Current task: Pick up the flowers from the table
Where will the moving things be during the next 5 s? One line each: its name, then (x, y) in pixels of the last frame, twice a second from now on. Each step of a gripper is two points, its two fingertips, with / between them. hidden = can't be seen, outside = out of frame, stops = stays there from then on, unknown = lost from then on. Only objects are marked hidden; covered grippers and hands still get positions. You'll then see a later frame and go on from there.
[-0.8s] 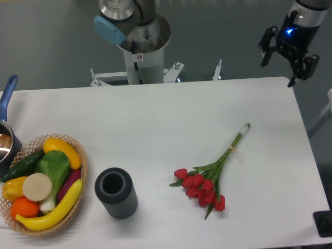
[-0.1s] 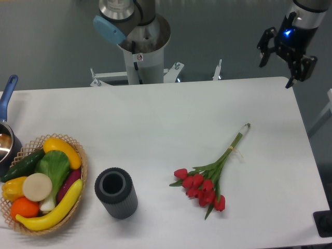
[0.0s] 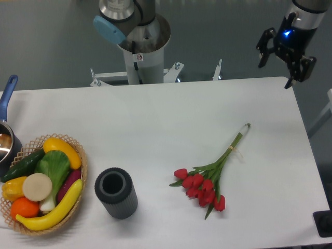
gripper: (286, 86)/(261, 67) (281, 90)/(255, 72) (256, 118)/(231, 101) (245, 140)/(223, 122) (237, 154)/(216, 136) (236, 162)/(214, 145) (231, 170)/(209, 153) (229, 171)/(209, 155) (222, 168)/(213, 161) (218, 167)/(214, 164) (220, 165)/(216, 162)

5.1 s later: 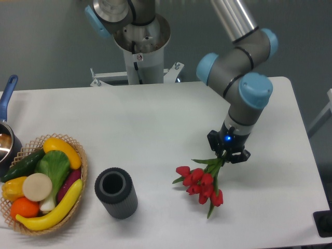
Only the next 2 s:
red tulip bouquet: (209, 174) (213, 172) (208, 163) (216, 143) (220, 132)
gripper: (222, 163)/(218, 161) (228, 158)/(223, 156) (219, 153)/(213, 150) (223, 134)/(217, 132) (221, 134)/(215, 131)

